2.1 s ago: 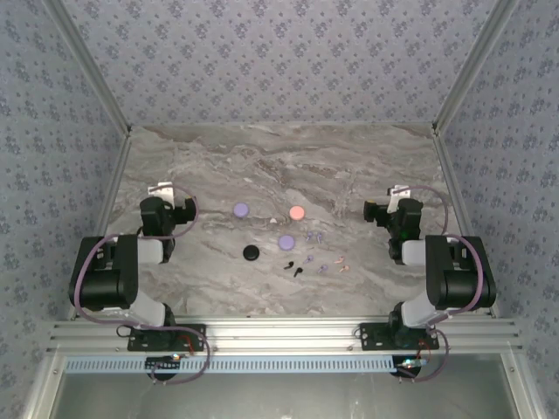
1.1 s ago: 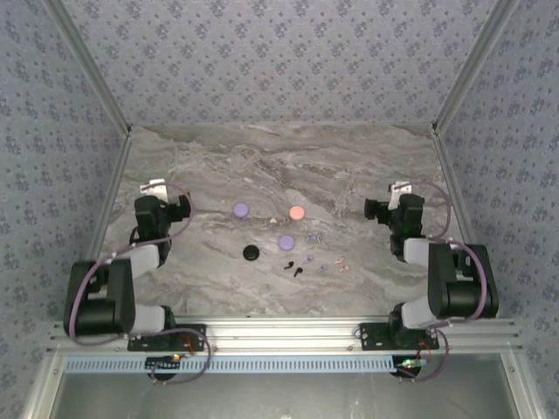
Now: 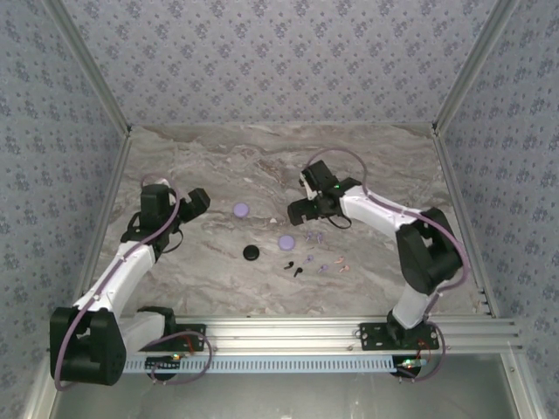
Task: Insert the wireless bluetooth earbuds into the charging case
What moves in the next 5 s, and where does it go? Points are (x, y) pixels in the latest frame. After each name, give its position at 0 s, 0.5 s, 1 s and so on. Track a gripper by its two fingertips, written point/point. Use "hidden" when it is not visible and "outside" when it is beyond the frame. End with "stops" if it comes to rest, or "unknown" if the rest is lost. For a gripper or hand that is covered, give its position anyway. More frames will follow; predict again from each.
pink charging case: hidden hidden (297, 213) (297, 213) hidden hidden (304, 189) (304, 189) hidden hidden hidden
robot's left gripper: (179, 210)/(203, 196) (180, 211)/(204, 197) (178, 208)/(203, 194) (176, 206)/(201, 192) (176, 204)/(201, 190) (208, 176)/(229, 168) (259, 174)/(275, 177) (289, 191)/(299, 193) (300, 193)/(304, 194) (300, 188)/(302, 189) (292, 179)/(294, 182)
robot's right gripper: (296, 215)/(324, 207) (286, 206)/(313, 198) (290, 211)/(317, 203) (293, 215)/(314, 210) (297, 215)/(312, 210) (301, 194)/(315, 183) (301, 199)/(310, 182) (299, 200)/(308, 183) (299, 201)/(308, 183) (303, 208)/(321, 177) (309, 192)/(328, 172)

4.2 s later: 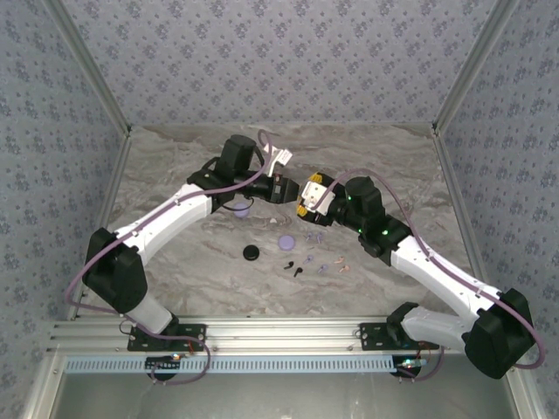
pink charging case: hidden hidden hidden (298, 173) (297, 173) (294, 176) (289, 183) stops
robot's left gripper: (301, 193)/(304, 194) (293, 184)/(296, 186) (293, 177)/(295, 180) (293, 176)/(294, 179) (292, 175)/(294, 178) (291, 179)/(293, 182) (283, 190)/(285, 194) stops
robot's right gripper: (298, 204)/(309, 181) (312, 199)/(334, 173) (307, 183)/(325, 165) (302, 175)/(320, 157) (302, 170)/(319, 153) (306, 166)/(324, 148) (328, 186)/(354, 180) (336, 246)/(357, 249) (340, 263)/(359, 266) (340, 265)/(353, 266) (341, 267)/(351, 268)

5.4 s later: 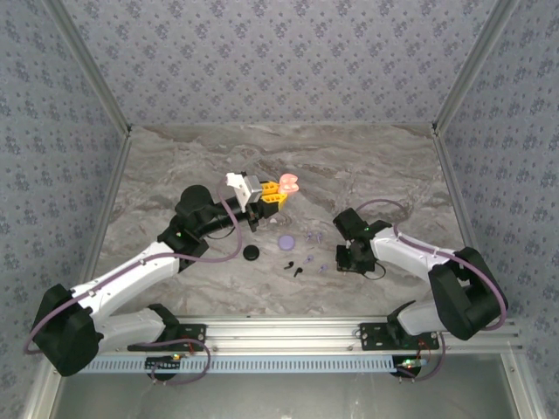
pink charging case: (288, 185) (290, 184) (292, 182) (293, 179) (293, 179) (293, 179) (288, 177) (281, 174) stops
pink earbud: (344, 269) hidden hidden (300, 180) hidden hidden hidden (283, 177) stops
robot's left gripper: (283, 190)/(285, 194) (283, 189)/(285, 193) (288, 187)/(290, 191) (289, 184)/(291, 188) (289, 184)/(291, 188) (290, 185)/(292, 188) (290, 185)/(292, 188) (275, 179)/(278, 183) stops
robot's right gripper: (343, 267)/(351, 268) (343, 253)/(349, 253) (323, 183)/(329, 183) (301, 176)/(306, 174) (300, 174)/(306, 173) (298, 176)/(304, 175) (299, 176)/(312, 173) (328, 219)/(343, 222) (340, 250)/(348, 251) (343, 257)/(348, 258) (341, 256)/(346, 256)

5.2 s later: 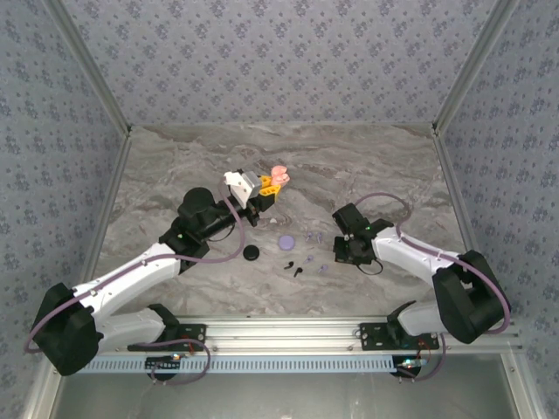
pink charging case: (279, 176) (279, 177) (280, 178) (280, 178) (280, 178) (280, 178) (280, 179) (280, 179) (280, 180) (288, 183) (291, 185)
robot's left gripper: (275, 182)/(278, 185) (275, 182)/(278, 186) (276, 183)/(278, 187) (276, 183)/(278, 187) (276, 183)/(278, 187) (276, 183)/(278, 187) (276, 184)/(278, 187) (276, 184)/(278, 188) (276, 185)/(278, 188) (284, 190)/(287, 193) (291, 192)/(293, 196)
robot's right gripper: (341, 256)/(346, 257) (340, 255)/(345, 256) (337, 253)/(349, 254) (337, 254)/(350, 255) (335, 256)/(348, 257) (342, 266)/(354, 266) (342, 264)/(353, 265) (342, 263)/(351, 263) (342, 261)/(348, 261) (330, 203)/(336, 202) (307, 185)/(312, 182)

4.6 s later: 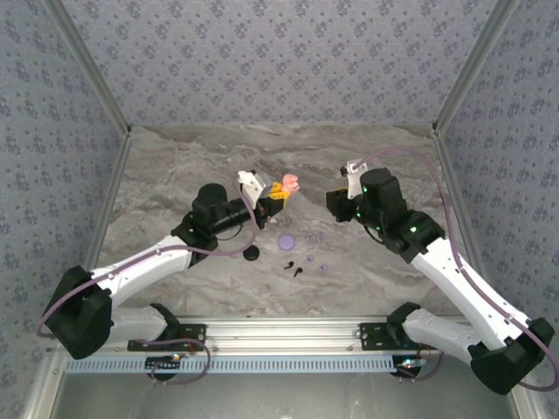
pink charging case: (290, 184) (292, 185) (293, 185) (295, 186) (296, 183) (296, 181) (296, 178) (296, 175) (295, 178) stops
robot's left gripper: (286, 189)/(288, 193) (291, 192)/(293, 196) (293, 192)/(295, 195) (293, 192)/(295, 195) (293, 192)/(295, 195) (293, 190)/(295, 193) (292, 182)/(294, 185) stops
robot's right gripper: (328, 195)/(334, 193) (302, 186)/(308, 183) (299, 183)/(305, 179) (298, 182)/(304, 179) (296, 184)/(302, 181) (292, 179)/(303, 172) (305, 168)/(321, 162) (306, 168)/(323, 163) (296, 167)/(312, 164) (291, 169)/(302, 165) (299, 174)/(313, 168)

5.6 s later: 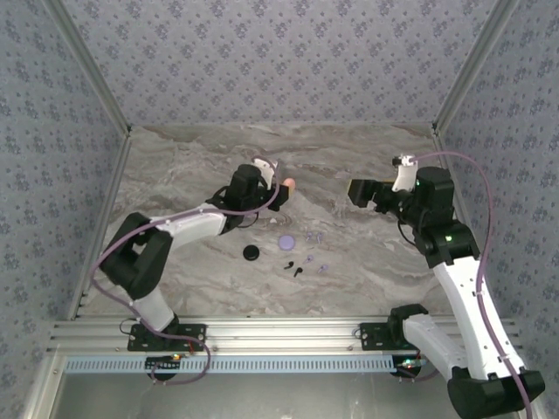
pink charging case: (288, 186) (289, 203) (288, 202) (287, 202) (286, 202) (286, 202) (286, 202) (286, 202) hidden (286, 202) (286, 202)
robot's left gripper: (285, 188)/(288, 189) (286, 203)/(289, 203) (283, 202)/(290, 201) (267, 193)/(282, 191) (221, 178)/(246, 175) (202, 185)/(229, 180) (202, 188)/(228, 182) (202, 188)/(228, 183) (216, 182)/(242, 181) (241, 171)/(259, 178) (271, 177)/(283, 189)
robot's right gripper: (352, 182)/(381, 183) (360, 184)/(388, 189) (356, 186)/(383, 191) (339, 204)/(367, 207) (294, 243)/(320, 237) (275, 243)/(299, 235) (276, 247)/(295, 241) (277, 246)/(292, 240) (281, 221)/(293, 214) (297, 200)/(306, 185) (299, 200)/(306, 184)

